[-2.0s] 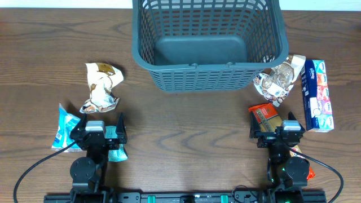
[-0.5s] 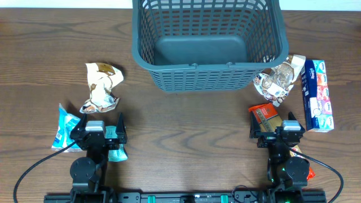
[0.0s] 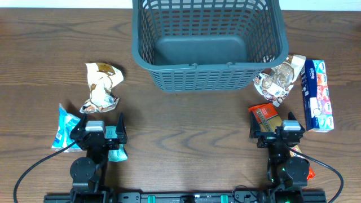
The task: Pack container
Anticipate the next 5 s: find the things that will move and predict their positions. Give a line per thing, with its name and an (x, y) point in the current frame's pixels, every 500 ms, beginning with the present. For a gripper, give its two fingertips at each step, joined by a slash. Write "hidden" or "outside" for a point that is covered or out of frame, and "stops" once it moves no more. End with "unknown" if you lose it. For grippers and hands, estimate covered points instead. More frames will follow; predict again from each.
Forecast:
robot's right gripper: (256, 113)/(287, 113) (260, 114)/(290, 116) (270, 147)/(305, 148) (275, 155)/(313, 154) (285, 133)/(323, 129) (279, 140)/(315, 132) (276, 132)/(312, 125) (277, 132)/(308, 127) (270, 138)/(297, 132) (269, 145)/(293, 134) (266, 147)/(288, 136)

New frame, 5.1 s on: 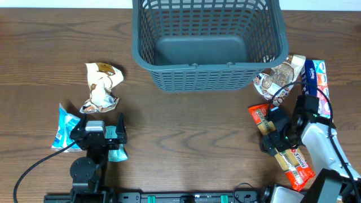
orange spaghetti packet: (281, 147) (280, 147) (281, 144) (284, 133) (287, 121) (308, 91) (333, 58) (282, 36) (251, 32) (234, 40) (217, 48)
robot's right gripper: (265, 147)/(288, 135) (265, 140)/(284, 131) (275, 128)/(275, 128) (276, 125)/(276, 125) (285, 107)/(285, 107) (307, 80)/(307, 80) (349, 32)/(350, 32) outside outside (221, 6)/(222, 6) (201, 36)/(201, 35)

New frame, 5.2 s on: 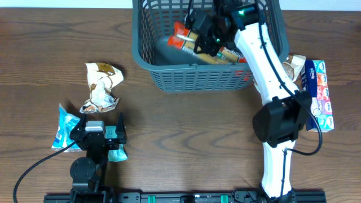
orange spaghetti packet: (210, 51) (207, 67) stops
blue tissue multipack: (317, 96) (317, 96) (317, 96) (317, 96) (317, 96) (317, 96) (317, 96) (317, 95) (333, 72) (353, 44) (296, 10)
robot's right gripper: (197, 49)/(201, 42) (195, 55)/(206, 37) outside (352, 53)/outside (332, 77)/outside (317, 87)/(346, 86) (308, 95)/(335, 93) (310, 99)/(323, 98) (314, 94)/(316, 95) (353, 45)/(355, 45) outside

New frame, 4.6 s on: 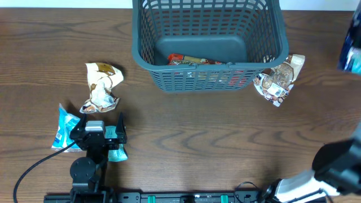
blue tissue multipack: (358, 32) (281, 5) (217, 27) (214, 38) (214, 41) (214, 46) stops
robot's right gripper: outside outside (220, 29)/(221, 27) (217, 43)/(217, 41) (214, 51)/(216, 44) (212, 51)/(221, 31) (219, 21)/outside outside (317, 7)/(348, 23) (304, 27)/(330, 45) (288, 46)/(311, 63)

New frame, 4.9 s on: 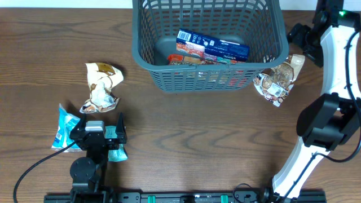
cream and brown snack bag: (279, 79) (279, 79) (279, 79) (279, 79) (279, 79) (279, 79) (279, 79) (280, 80) (279, 77) (279, 76) (281, 69)
robot's right gripper: (290, 44)/(313, 61) (278, 53)/(301, 68) (268, 59)/(291, 72) (268, 53)/(291, 66) (278, 62)/(300, 77) (280, 61)/(301, 76) (275, 63)/(296, 78) (267, 67)/(287, 81) (271, 69)/(283, 77) (278, 71)/(278, 71) (283, 64)/(283, 64)

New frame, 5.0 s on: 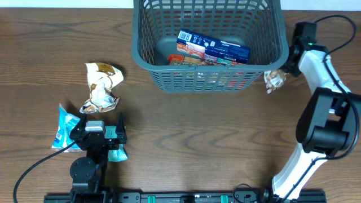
cream and brown snack bag: (281, 69) (312, 46) (332, 25) (297, 10) (239, 5) (231, 10) (225, 16) (225, 28) (220, 41) (214, 48) (214, 48)
robot's right gripper: (283, 64)/(283, 64) (323, 38)/(323, 38) (357, 16)/(357, 16) outside outside (233, 2)/(233, 2) (222, 9)/(222, 9) (227, 30)/(227, 30) (224, 43)/(229, 35) (220, 39)/(232, 24) outside

